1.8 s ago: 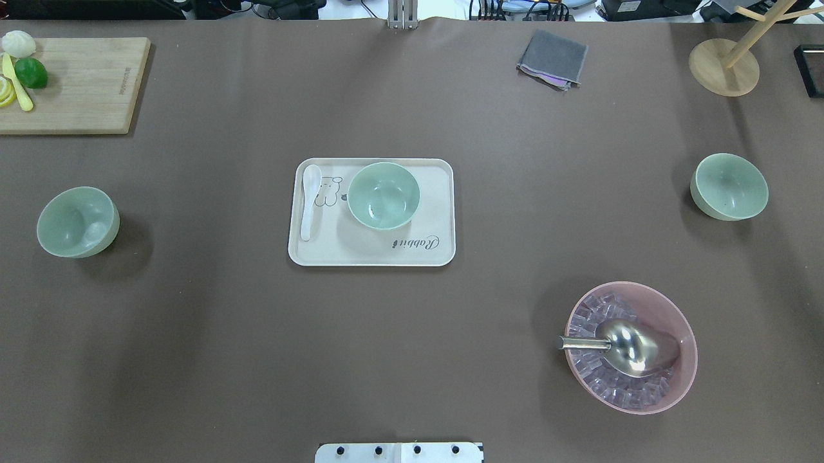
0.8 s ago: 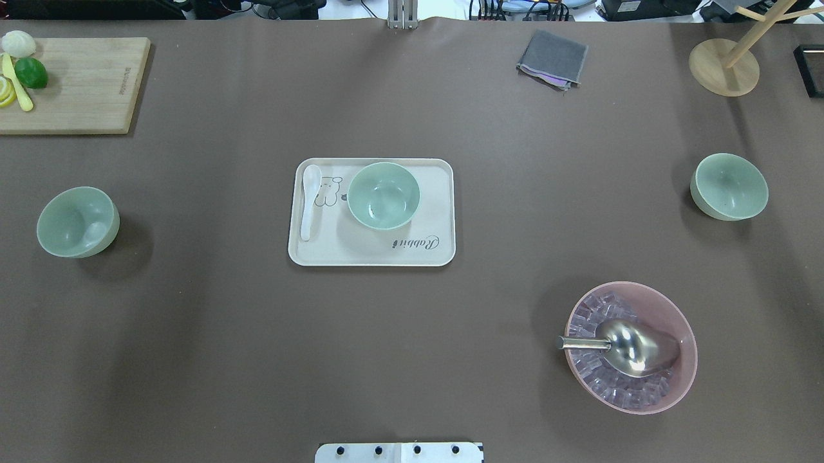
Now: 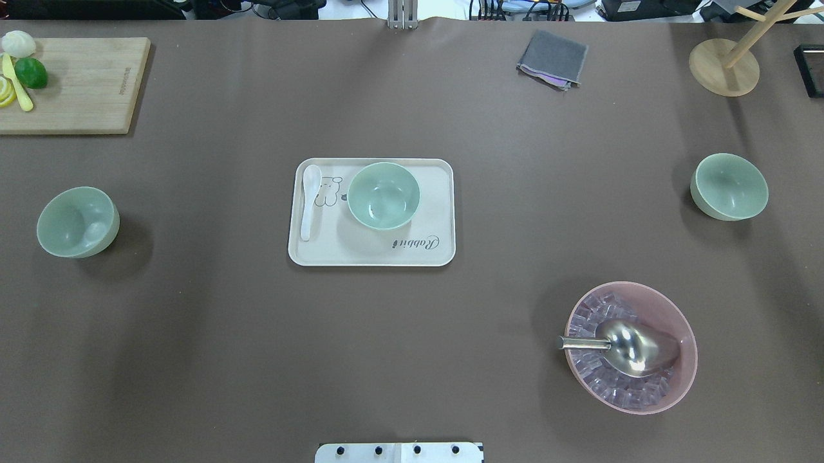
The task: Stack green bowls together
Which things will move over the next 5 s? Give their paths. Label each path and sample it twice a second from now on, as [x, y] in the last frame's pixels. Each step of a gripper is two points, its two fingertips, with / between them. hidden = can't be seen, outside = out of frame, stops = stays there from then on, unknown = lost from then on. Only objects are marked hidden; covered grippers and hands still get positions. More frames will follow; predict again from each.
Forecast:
pale green bowl: [729, 186] [729, 186] [729, 186] [729, 186] [693, 157] [654, 125] [568, 124] [489, 140] [421, 162] [387, 179] [380, 190]
pale green bowl: [79, 221] [79, 221] [79, 221] [79, 221] [79, 221] [79, 221] [79, 221] [79, 221] [94, 219] [113, 213] [159, 179]
robot's left gripper: outside outside outside outside outside outside outside/[31, 217] [30, 219]/[63, 222] [77, 219]/[80, 219] [86, 214]/[88, 214] [112, 190]/[115, 190]
robot's right gripper: outside [815, 168]/outside [764, 172]/[802, 160] [739, 176]/[774, 167] [735, 175]/[746, 173] [684, 126]/[686, 126] [594, 120]/[596, 120] [518, 148]/[520, 149] [455, 174]/[457, 174] [420, 186]/[422, 186] [409, 191]/[432, 197]

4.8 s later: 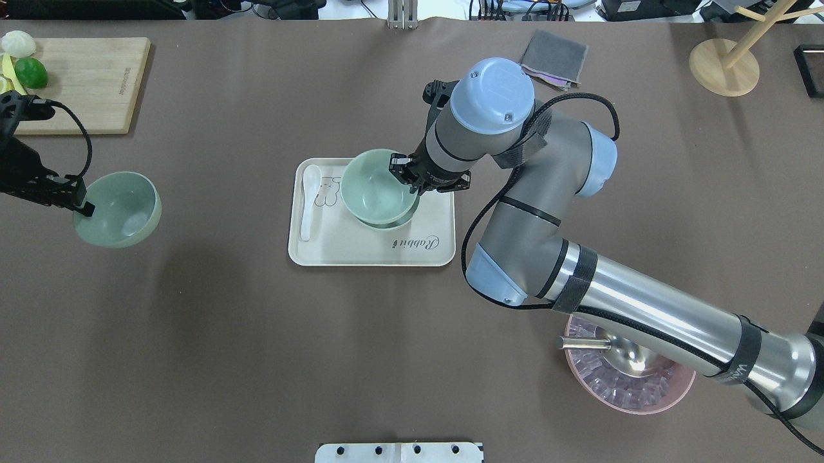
pale green bowl: [117, 210] [203, 146] [292, 156] [380, 175] [385, 180] [382, 185] stops
robot's left gripper: [91, 209]/[93, 209] [166, 155]/[168, 155] [282, 161]/[284, 160] [346, 185]/[349, 184] [332, 179]/[362, 173] [238, 145]/[286, 134] [53, 135]/[101, 146] outside outside outside outside
robot's right gripper: [414, 189]/[420, 191] [421, 171]/[463, 183] [565, 126]/[610, 139] [715, 140]/[757, 142] [776, 141]/[818, 140] [795, 134]/outside outside outside outside outside outside

